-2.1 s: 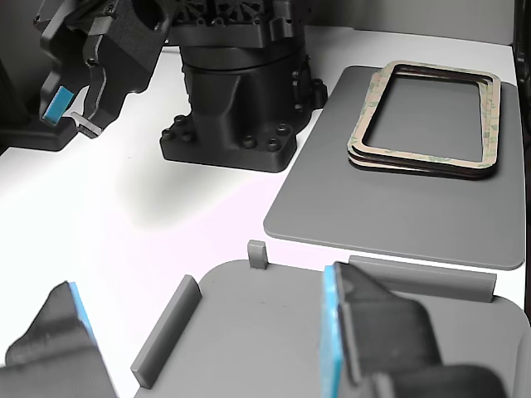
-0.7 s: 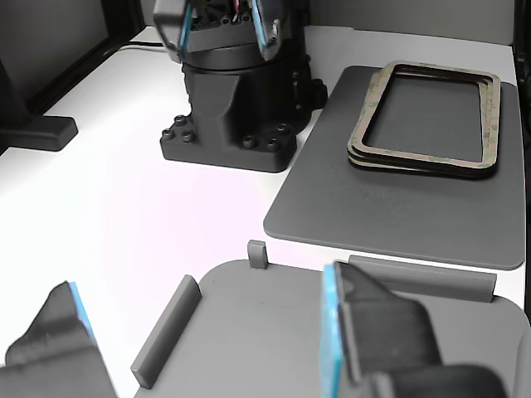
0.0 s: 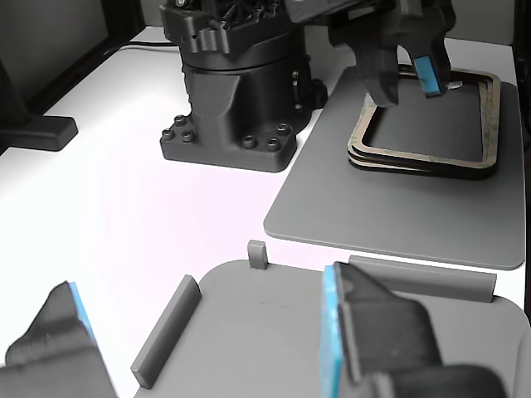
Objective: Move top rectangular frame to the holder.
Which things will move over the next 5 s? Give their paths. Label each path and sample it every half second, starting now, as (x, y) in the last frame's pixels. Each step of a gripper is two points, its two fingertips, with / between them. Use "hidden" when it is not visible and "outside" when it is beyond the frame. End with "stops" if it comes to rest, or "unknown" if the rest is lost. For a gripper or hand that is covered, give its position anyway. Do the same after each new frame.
tape-backed rectangular frame: (432, 113) (432, 113) (432, 113) (432, 113) (432, 113) (432, 113) (432, 113) (432, 113) (434, 112) (436, 110) (442, 104)
left gripper: (387, 105)/(434, 95) (407, 125)/(440, 112) (428, 146)/(446, 128) (448, 166)/(451, 144) (445, 168)/(449, 147) (442, 170)/(446, 150) (439, 172)/(444, 153) (442, 173)/(447, 157) (442, 172)/(446, 158) (441, 170)/(445, 158) (438, 161)/(443, 151)

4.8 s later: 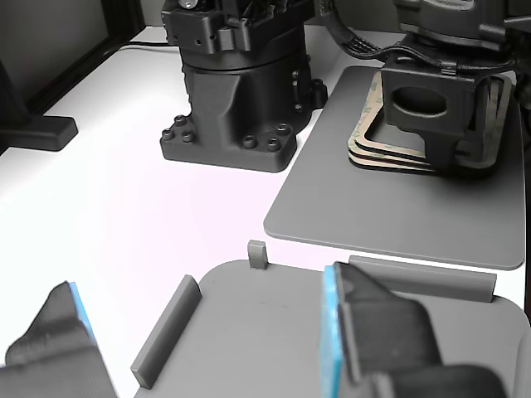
tape-backed rectangular frame: (437, 109) (450, 96) (462, 83) (436, 149) (400, 234) (375, 297) (358, 335) (350, 346) (346, 350) stops
left gripper: (441, 169)/(444, 158) (435, 148)/(442, 139) (429, 126)/(441, 119) (333, 177)/(349, 175) (214, 247)/(234, 250) (166, 298)/(188, 303) (147, 331)/(170, 338) (143, 345)/(164, 352) (142, 351)/(163, 358) stops

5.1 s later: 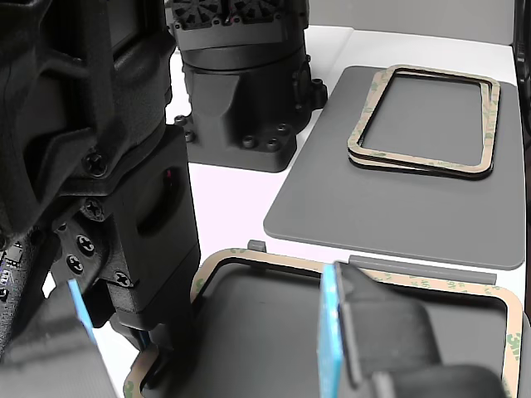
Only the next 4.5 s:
tape-backed rectangular frame: (345, 349) (345, 350) (345, 350) (346, 352) (346, 354) (347, 355) (346, 358) (346, 361) stops
left gripper: (147, 351)/(168, 358) (145, 350)/(165, 357) (143, 350)/(164, 357) (145, 352)/(166, 360) (146, 355)/(168, 362) (139, 348)/(163, 358) (93, 306)/(130, 326) (47, 265)/(97, 294) (17, 209)/(70, 238) (9, 131)/(53, 144)

